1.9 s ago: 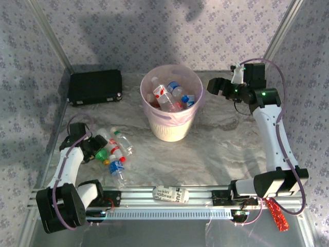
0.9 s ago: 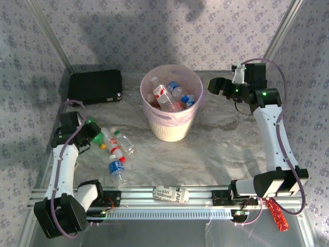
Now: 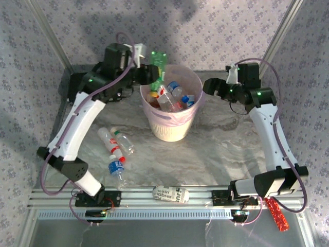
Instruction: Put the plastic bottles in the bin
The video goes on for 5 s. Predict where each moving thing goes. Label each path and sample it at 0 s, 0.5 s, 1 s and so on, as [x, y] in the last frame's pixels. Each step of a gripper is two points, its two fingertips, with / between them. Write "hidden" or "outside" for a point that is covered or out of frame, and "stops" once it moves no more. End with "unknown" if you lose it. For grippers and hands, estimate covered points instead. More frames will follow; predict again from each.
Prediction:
green bottle with yellow cap: [157, 73] [174, 84] [184, 93] [184, 96] [184, 96] [184, 96] [184, 96] [184, 96] [184, 96] [186, 97] [189, 97]
clear bottle with blue label: [118, 171] [118, 171] [118, 171] [118, 171] [118, 171] [118, 171] [120, 169] [122, 155] [149, 102] [167, 82] [174, 91]
robot's left gripper: [150, 73]/[157, 72] [169, 84]/[176, 84] [165, 86]/[181, 86] [119, 97]/[136, 94] [107, 156]/[122, 146] [110, 174]/[125, 163] [113, 172]/[125, 163] [115, 162]/[124, 155] [131, 86]/[141, 82] [167, 82]/[178, 81] [157, 82]/[176, 82]
robot's right gripper: [204, 87]/[218, 92] [198, 89]/[205, 92] [196, 90]/[203, 93] [195, 90]/[202, 93] [195, 90]/[202, 93] [195, 90]/[202, 92] [195, 90]/[202, 92] [195, 90]/[202, 92] [195, 89]/[202, 92] [195, 84]/[202, 86] [196, 83]/[205, 86]

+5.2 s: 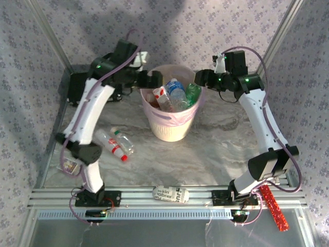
white bottle with red cap: [111, 145] [111, 145] [111, 145] [110, 143] [106, 127] [127, 99] [156, 85] [159, 84] [156, 90] [148, 94] [148, 94]
robot's left gripper: [140, 83]/[159, 82] [102, 136]/[118, 126] [102, 148]/[113, 136] [104, 147]/[112, 139] [97, 130]/[104, 123] [125, 84]/[134, 80] [151, 84]/[161, 82] [153, 81]/[165, 78] [149, 79]/[162, 77] [108, 100]/[122, 95] [112, 136]/[124, 124]

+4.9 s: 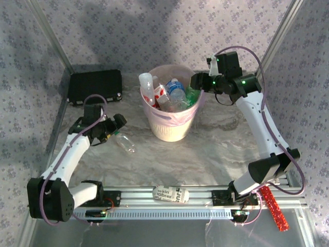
clear bottle with green neck band: [123, 142] [123, 142] [124, 140] [125, 138] [121, 108] [147, 84] [159, 86] [161, 93] stops
robot's left gripper: [110, 134]/[124, 122] [116, 141]/[127, 128] [119, 144]/[128, 134] [119, 140]/[126, 132] [116, 108]/[123, 102] [140, 68]/[150, 68] [152, 78]/[167, 81] [140, 70]/[153, 72] [145, 75]/[151, 75] [149, 75]/[153, 76] [140, 70]/[158, 71]
robot's right gripper: [192, 83]/[203, 85] [191, 83]/[205, 85] [192, 83]/[206, 86] [192, 83]/[207, 86] [193, 83]/[207, 86] [193, 83]/[207, 86] [189, 83]/[204, 85] [168, 82]/[183, 81] [160, 88]/[173, 85] [162, 87]/[175, 85] [169, 78]/[185, 77]

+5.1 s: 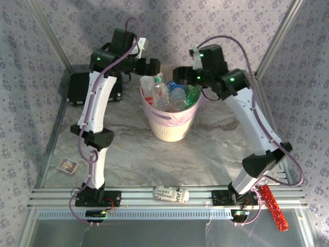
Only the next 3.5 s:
robot's left gripper: [137, 67]/[156, 68] [86, 73]/[108, 72] [83, 120]/[101, 114] [84, 131]/[101, 125] [86, 122]/[103, 117] [92, 120]/[109, 117] stops
robot's right gripper: [176, 75]/[192, 75] [228, 85]/[246, 93] [224, 117]/[242, 121] [220, 121]/[239, 123] [219, 117]/[237, 118] stops

